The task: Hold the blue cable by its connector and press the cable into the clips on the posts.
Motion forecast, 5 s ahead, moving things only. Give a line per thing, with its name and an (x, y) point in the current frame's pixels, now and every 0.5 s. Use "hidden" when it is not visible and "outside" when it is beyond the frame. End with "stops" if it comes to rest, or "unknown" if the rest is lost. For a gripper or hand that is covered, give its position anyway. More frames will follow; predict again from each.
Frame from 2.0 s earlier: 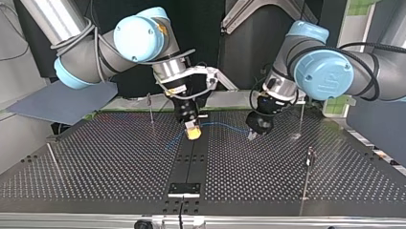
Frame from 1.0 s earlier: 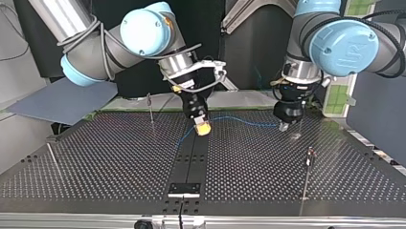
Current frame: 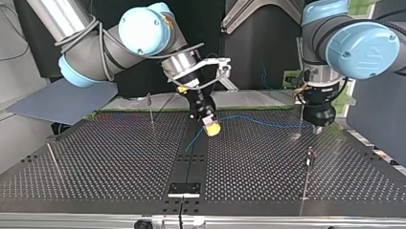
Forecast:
blue cable: (274, 125) (278, 128) (280, 130) (282, 133) (284, 135) (284, 138) (285, 141) (286, 143) (284, 144) (282, 145) (281, 147)
robot's left gripper: (319, 131) (327, 134) (332, 135) (337, 138) (333, 142) (336, 149) (343, 153) (348, 160) (342, 163) (343, 172) (344, 177)
robot's right gripper: (213, 126) (212, 127) (212, 129) (213, 130) (219, 131) (217, 132) (218, 132) (215, 134) (210, 137) (201, 142) (197, 148)

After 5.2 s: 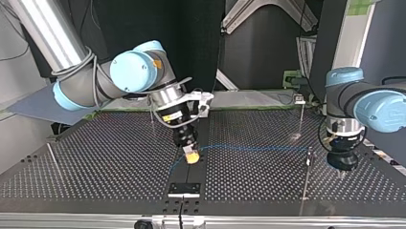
blue cable: (280, 149) (274, 150) (270, 152) (272, 155) (274, 158) (278, 157) stops
robot's left gripper: (343, 176) (342, 177) (333, 172) (336, 172) (347, 175) (342, 176) (338, 168) (330, 147) (329, 136) (323, 136) (318, 141)
robot's right gripper: (194, 153) (176, 160) (169, 161) (158, 162) (166, 161) (180, 159) (182, 158) (184, 157) stops

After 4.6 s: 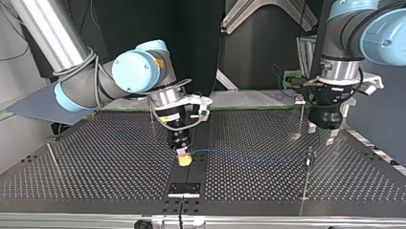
robot's left gripper: (322, 137) (317, 141) (316, 141) (316, 140) (304, 142) (291, 150) (284, 160) (284, 164) (287, 163) (287, 160) (286, 159)

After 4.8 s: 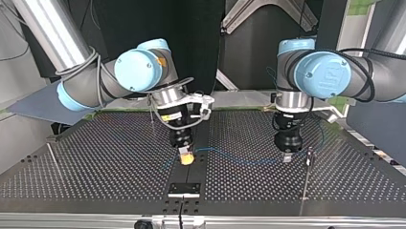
blue cable: (278, 161) (275, 152) (272, 144) (269, 138) (267, 132) (266, 126) (265, 124) (263, 123) (261, 122) (259, 121) (256, 120)
robot's left gripper: (287, 160) (277, 155) (267, 146) (255, 133) (241, 117) (232, 108) (228, 102) (222, 96) (218, 91) (212, 90) (209, 92)
robot's right gripper: (188, 154) (190, 149) (188, 134) (183, 125) (177, 117) (175, 108) (172, 99) (168, 90) (162, 77) (158, 69) (150, 73)

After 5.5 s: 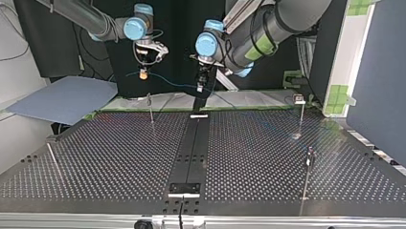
blue cable: (252, 118) (250, 115) (247, 113) (246, 112) (245, 111) (244, 112) (242, 114) (241, 115) (240, 116) (240, 119) (241, 123)
robot's left gripper: (200, 90) (190, 89) (187, 86) (186, 88) (181, 88) (181, 89) (179, 87) (177, 90) (176, 93) (176, 99) (179, 105)
robot's right gripper: (145, 74) (138, 75) (127, 77) (122, 80) (119, 85) (119, 83) (115, 87) (111, 91) (108, 92) (107, 93) (108, 96)

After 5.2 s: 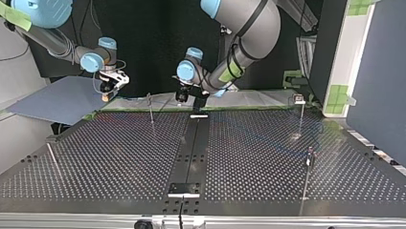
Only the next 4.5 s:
blue cable: (241, 125) (241, 121) (241, 118) (241, 114) stops
robot's left gripper: (180, 106) (180, 104) (172, 94) (158, 86) (149, 89) (152, 88) (154, 88) (156, 87) (159, 89) (158, 93)

